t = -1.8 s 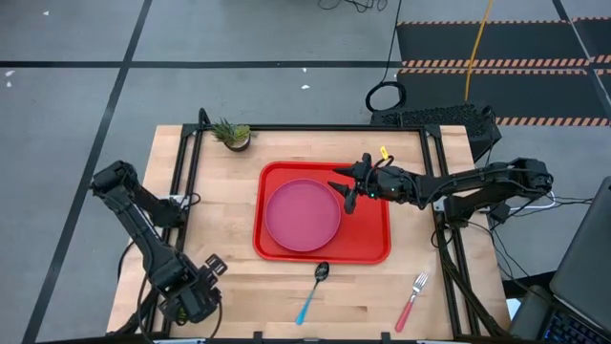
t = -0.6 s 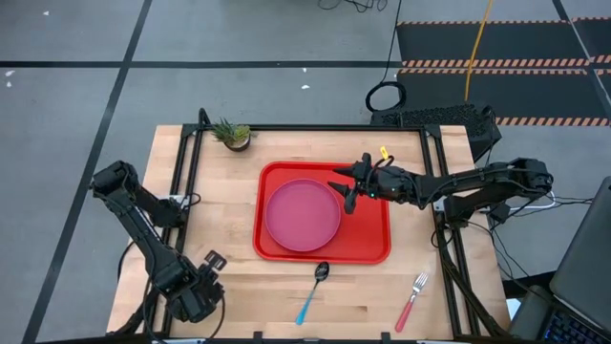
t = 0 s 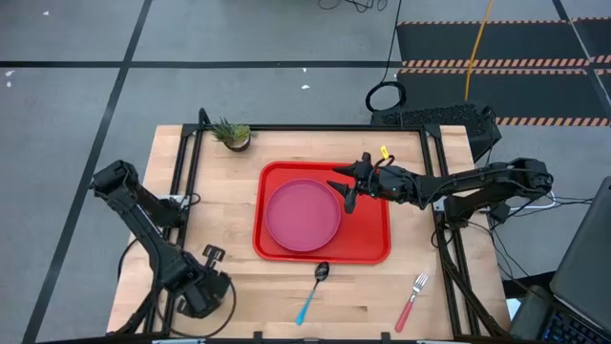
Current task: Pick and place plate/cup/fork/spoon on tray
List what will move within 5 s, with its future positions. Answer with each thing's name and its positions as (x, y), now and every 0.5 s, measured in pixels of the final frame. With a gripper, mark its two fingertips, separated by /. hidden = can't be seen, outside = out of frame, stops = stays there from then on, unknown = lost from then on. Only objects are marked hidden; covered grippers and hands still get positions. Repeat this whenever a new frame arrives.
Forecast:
green translucent cup: hidden hidden (232, 221) (245, 185) (258, 168) (265, 165) (269, 169) (273, 171) stops
robot's left gripper: (214, 284)/(214, 284) (216, 262)/(215, 263) (229, 209)/(229, 209) (244, 164)/(244, 164) (258, 153)/(258, 153) (264, 148)/(264, 149) (267, 156)/(267, 156) (271, 159)/(271, 159) stops
robot's right gripper: (327, 180)/(332, 169) (327, 179)/(332, 168) (327, 182)/(332, 171) (330, 192)/(333, 179) (347, 173)/(351, 159) (375, 134)/(384, 123) (383, 123)/(393, 113) stops

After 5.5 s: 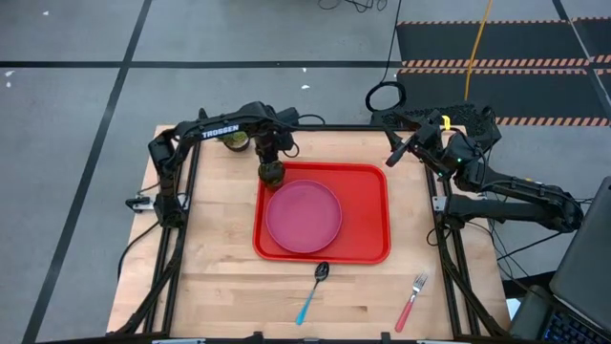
robot's left gripper: (269, 162)/(269, 162) (272, 160)/(272, 161) (272, 159)/(273, 162) (270, 155)/(273, 163) (267, 152)/(270, 163) (268, 149)/(270, 160) (280, 134)/(283, 146) (271, 163)/(272, 176) (250, 193)/(252, 206) (257, 203)/(258, 216) (259, 205)/(259, 217)
robot's right gripper: (383, 122)/(394, 111) (383, 122)/(394, 111) (383, 122)/(394, 111) (383, 122)/(394, 111) (383, 122)/(394, 111) (383, 122)/(394, 111) (378, 126)/(388, 115) (351, 160)/(356, 148) (353, 156)/(359, 143) (359, 150)/(367, 138) (363, 155)/(370, 143)

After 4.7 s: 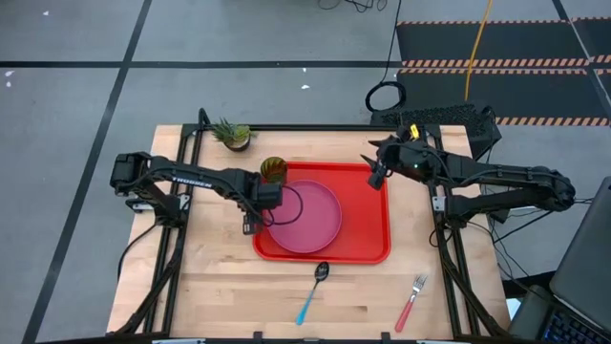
robot's left gripper: (258, 205)/(258, 217) (261, 205)/(261, 217) (266, 205)/(266, 218) (262, 206)/(262, 218) (267, 211)/(266, 223) (267, 216)/(266, 228) (270, 215)/(269, 228) (259, 215)/(259, 227) (261, 217)/(262, 230) (261, 219)/(262, 231) (253, 212)/(254, 225)
robot's right gripper: (362, 154)/(369, 142) (363, 156)/(370, 144) (364, 157)/(371, 145) (364, 157)/(371, 145) (365, 158)/(372, 146) (365, 158)/(372, 146) (365, 158)/(372, 146) (362, 170)/(368, 157) (373, 181)/(378, 168) (390, 182)/(397, 170) (391, 175)/(398, 165)

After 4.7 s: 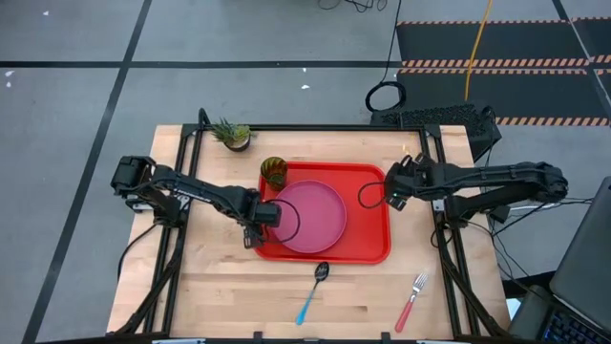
robot's right gripper: (397, 181)/(404, 171) (390, 171)/(398, 162) (384, 171)/(392, 162) (386, 168)/(393, 160) (382, 169)/(390, 161) (379, 171)/(386, 162) (377, 169)/(384, 161) (375, 172)/(382, 163) (380, 167)/(387, 158) (377, 179)/(383, 170) (382, 198)/(390, 190)

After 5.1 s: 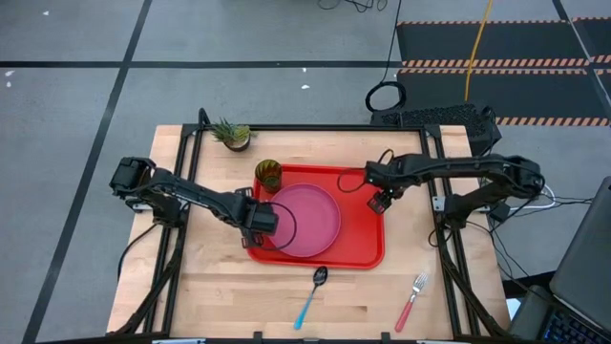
robot's left gripper: (254, 211)/(255, 224) (252, 215)/(254, 227) (255, 221)/(256, 233) (259, 228)/(260, 241) (260, 229)/(261, 241) (259, 240)/(260, 252) (260, 249)/(261, 261) (250, 240)/(250, 252) (255, 240)/(256, 252) stops

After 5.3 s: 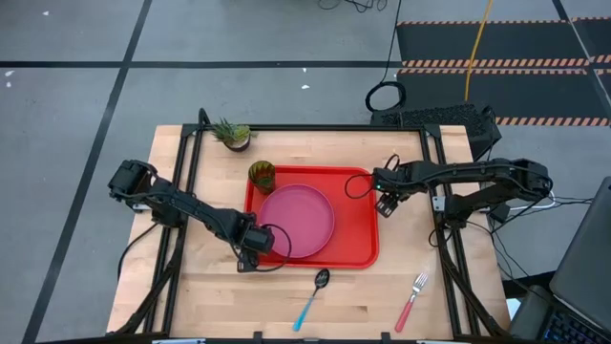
robot's left gripper: (256, 242)/(256, 254) (261, 236)/(260, 249) (268, 213)/(269, 226) (270, 209)/(273, 224) (274, 239)/(272, 255) (276, 260)/(275, 275) (293, 266)/(296, 281) (297, 273)/(303, 285) stops
robot's right gripper: (388, 200)/(395, 191) (387, 199)/(395, 190) (378, 191)/(384, 181) (385, 219)/(393, 209) (355, 270)/(357, 257) (400, 287)/(400, 273) (419, 299)/(413, 284) (421, 300)/(411, 288) (418, 302)/(407, 291) (412, 298)/(407, 292) (410, 296)/(409, 295)

